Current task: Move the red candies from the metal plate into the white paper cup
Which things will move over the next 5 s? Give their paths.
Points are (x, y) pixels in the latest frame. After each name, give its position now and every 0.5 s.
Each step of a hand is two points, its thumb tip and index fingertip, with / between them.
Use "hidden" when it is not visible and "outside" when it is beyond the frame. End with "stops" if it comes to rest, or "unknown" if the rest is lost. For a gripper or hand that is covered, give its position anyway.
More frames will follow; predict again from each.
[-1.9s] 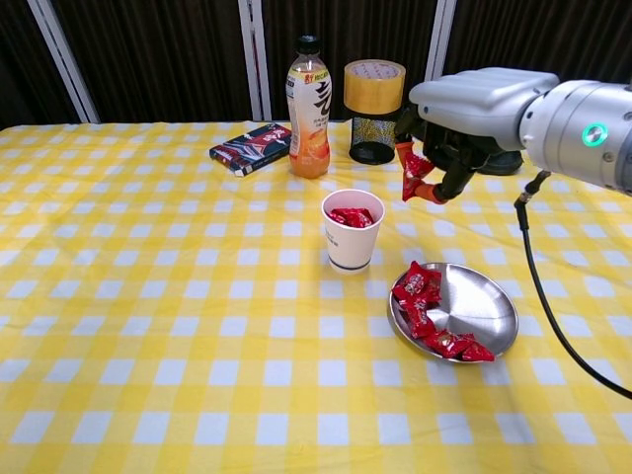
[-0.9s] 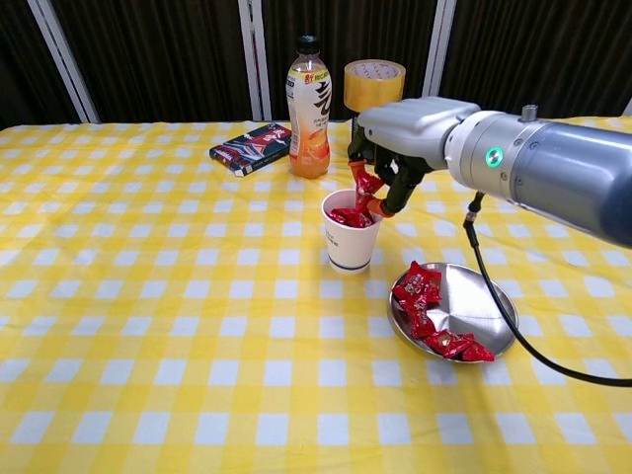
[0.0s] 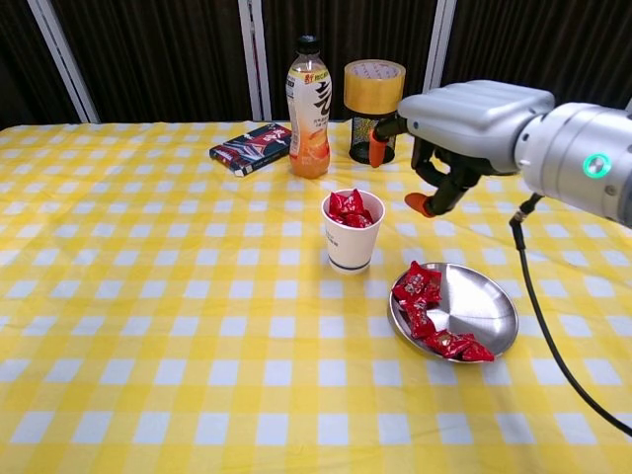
red wrapped candy: (448, 344) (448, 344) (448, 344) (448, 344) (448, 344) (452, 344) (460, 345) (460, 343) (453, 320) (429, 239) (371, 195)
red wrapped candy: (472, 351) (472, 351) (472, 351) (472, 351) (472, 351) (478, 351) (487, 348) (489, 345) stops
robot hand with orange fingertips: (406, 199)/(375, 167) (461, 274)/(422, 228) (472, 327)/(433, 285) (475, 351)/(437, 313) (471, 360)/(435, 323) (467, 362)/(437, 334) (462, 355)/(448, 343) (460, 340)/(451, 344) (452, 314)/(444, 320) (430, 230)/(421, 239) (374, 180)/(365, 189)

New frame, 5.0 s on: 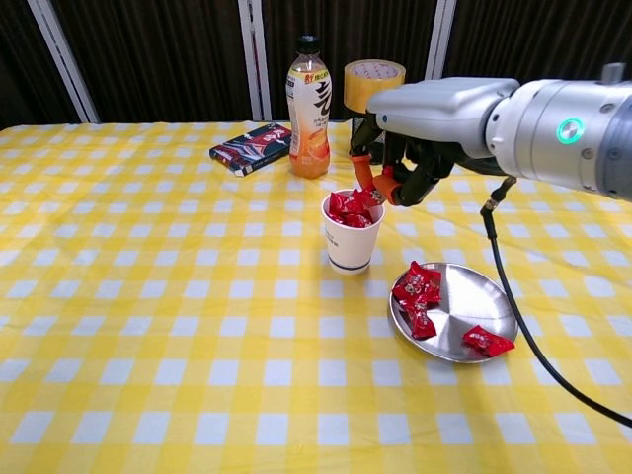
red wrapped candy: (372, 195) (350, 199) (353, 214) (355, 218) stops
robot hand with orange fingertips: (375, 180)/(366, 189) (349, 183)/(342, 190) (353, 191)/(335, 181) (380, 181)/(354, 163) (447, 254)/(411, 214) (452, 283)/(414, 237) (444, 291)/(413, 252) (440, 299)/(417, 268) (435, 301)/(408, 268) (431, 310)/(402, 274) (432, 318)/(399, 270)

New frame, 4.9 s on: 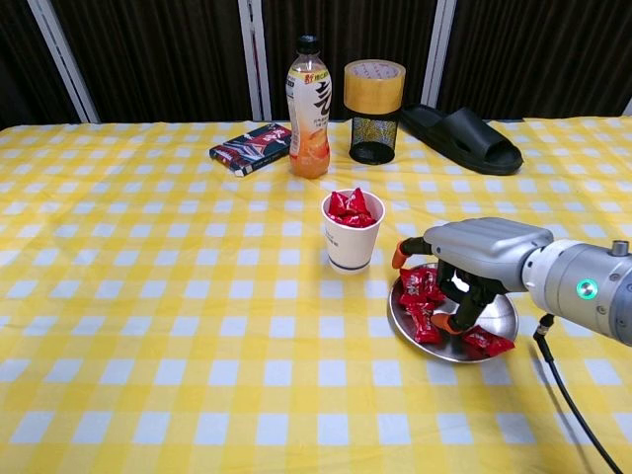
red wrapped candy: (413, 287) (442, 300) (449, 304) (453, 305) (459, 312) (459, 314) (459, 312) (450, 275) (412, 191) (368, 180) (352, 186)
red wrapped candy: (488, 342) (502, 362) (505, 366) stops
red wrapped candy: (424, 323) (429, 324) (434, 322) (434, 322) (436, 323) (436, 328) stops
red wrapped candy: (433, 285) (486, 314) (497, 320) (497, 321) (501, 323) (501, 328) (500, 327) (499, 323) stops
round metal plate: (453, 312) (474, 333) (478, 338) stops
robot hand with orange fingertips: (432, 318)/(396, 268) (436, 316)/(415, 289) (444, 305)/(426, 281) (463, 314)/(440, 286) (466, 322)/(445, 297) (463, 328)/(442, 301) (461, 325)/(448, 301) (453, 290)/(441, 265) (414, 204)/(404, 179) (369, 193)/(360, 171) (354, 198)/(343, 176)

